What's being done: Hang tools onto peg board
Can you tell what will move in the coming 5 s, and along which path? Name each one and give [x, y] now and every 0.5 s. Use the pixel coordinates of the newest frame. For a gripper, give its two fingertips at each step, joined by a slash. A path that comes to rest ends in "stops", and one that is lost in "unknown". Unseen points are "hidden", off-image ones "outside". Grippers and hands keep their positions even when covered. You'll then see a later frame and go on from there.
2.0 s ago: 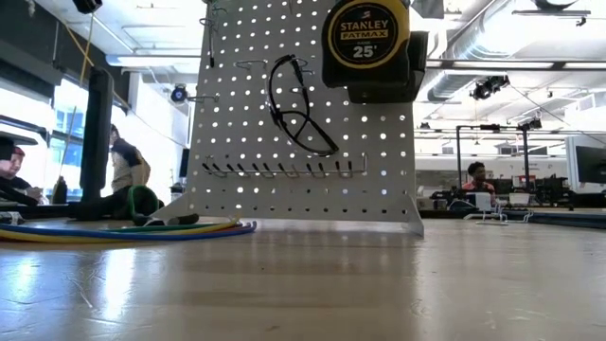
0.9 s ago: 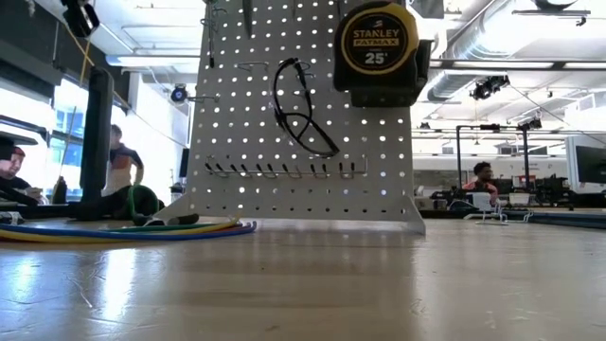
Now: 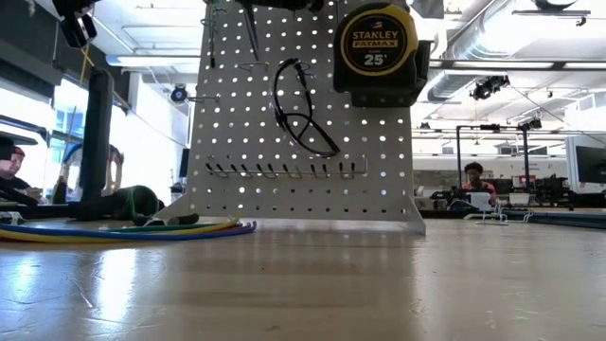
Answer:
red-handled scissors: [249, 13] [251, 24] [251, 26] [251, 27] [251, 26] [254, 25] [257, 27] [261, 38] [266, 49] [265, 60] [263, 72]
Stanley tape measure: [381, 55] [379, 63] [379, 65] [380, 65] [381, 66] [384, 69] [384, 72] stops
green-handled screwdriver: [210, 22] [217, 26] [218, 27] stops
robot's left gripper: outside outside outside outside outside outside outside [258, 5]/[258, 5] [252, 20]/[252, 20] [245, 39]/[245, 39] [233, 77]/[233, 77]
robot's right gripper: outside [244, 15]/[246, 15] [244, 15]/[245, 16] [245, 15]/[246, 16] [244, 14]/[246, 15] [244, 15]/[246, 16] [247, 20]/[252, 23] [246, 20]/[254, 25] [254, 15]/[262, 20] [259, 12]/[267, 17] [260, 0]/[269, 6]

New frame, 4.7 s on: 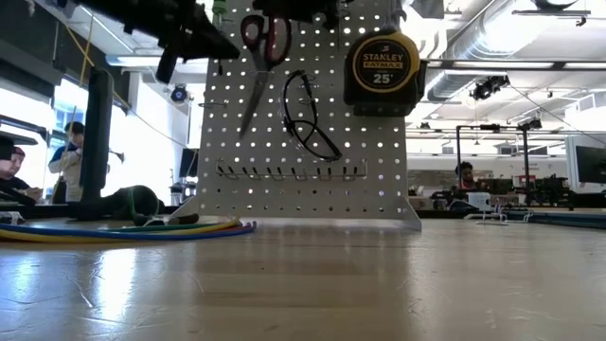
red-handled scissors: [262, 63] [263, 78] [263, 76] [263, 77] [263, 77] [263, 77] [263, 77] [263, 77] [263, 77] [263, 77] [253, 77]
black-handled pliers: [166, 221] [166, 221] [166, 221] [166, 221] [166, 221] [166, 221] [166, 221] [166, 221] [166, 221] [163, 221] [153, 220]
robot's left gripper: [241, 53]/[241, 53] [233, 78]/[233, 78] [209, 49]/[209, 49] [178, 41]/[178, 41] [80, 49]/[80, 49] [36, 98]/[34, 96] [98, 86]/[84, 59] [144, 121]/[137, 106] [153, 202]/[126, 205] [133, 225]/[103, 229] [126, 227]/[123, 227]
robot's right gripper: [257, 5]/[265, 11] outside outside outside outside outside outside outside outside outside outside

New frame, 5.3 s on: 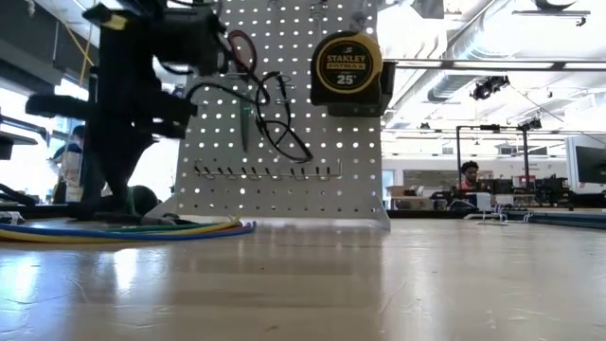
red-handled scissors: [237, 77] [236, 77] [236, 77] [236, 77] [236, 77] [236, 77] [236, 77] [235, 77] [234, 77] [229, 75] [211, 70]
black-handled pliers: [144, 220] [144, 221] [144, 222] [144, 222] [140, 222] [127, 222] [115, 223] [114, 223] [113, 223] [109, 213] [105, 169]
grey metal pegboard: [279, 112] [279, 112] [279, 112] [279, 112] [279, 112] [279, 112] [279, 112] [278, 112] [277, 112] [272, 112] [254, 112]
Stanley tape measure: [351, 74] [351, 74] [351, 74] [351, 74] [351, 74] [351, 74] [351, 74] [350, 74] [349, 74] [345, 73] [331, 70]
black safety glasses: [279, 118] [279, 118] [279, 118] [279, 118] [279, 118] [279, 118] [279, 118] [278, 118] [277, 118] [271, 118] [253, 116]
green-handled screwdriver: [199, 29] [199, 29] [199, 29] [199, 29] [199, 29] [199, 29] [199, 29] [198, 29] [197, 29] [191, 28] [170, 23]
robot's left gripper: [121, 194]/[120, 194] [133, 175]/[133, 175] [149, 199]/[135, 199] [164, 221]/[151, 225] [145, 232]/[144, 232] [133, 181]/[133, 181] [129, 148]/[128, 147] [122, 193]/[91, 189] [105, 248]/[78, 257] [99, 245]/[96, 246] [92, 174]/[90, 174]

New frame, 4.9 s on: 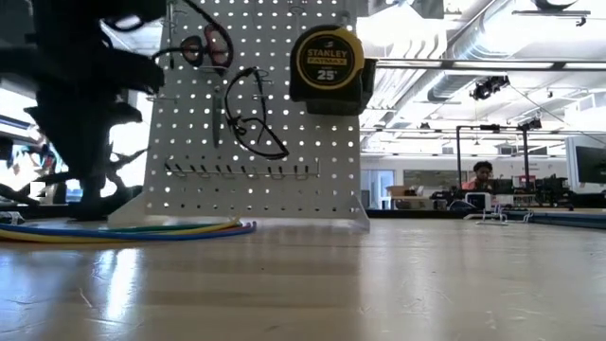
black-handled pliers: [93, 176] [156, 142] hidden hidden hidden hidden hidden hidden hidden hidden hidden
robot's left gripper: [89, 182]/[88, 182] [146, 157]/[145, 156] [165, 0]/outside outside outside outside outside outside outside outside outside

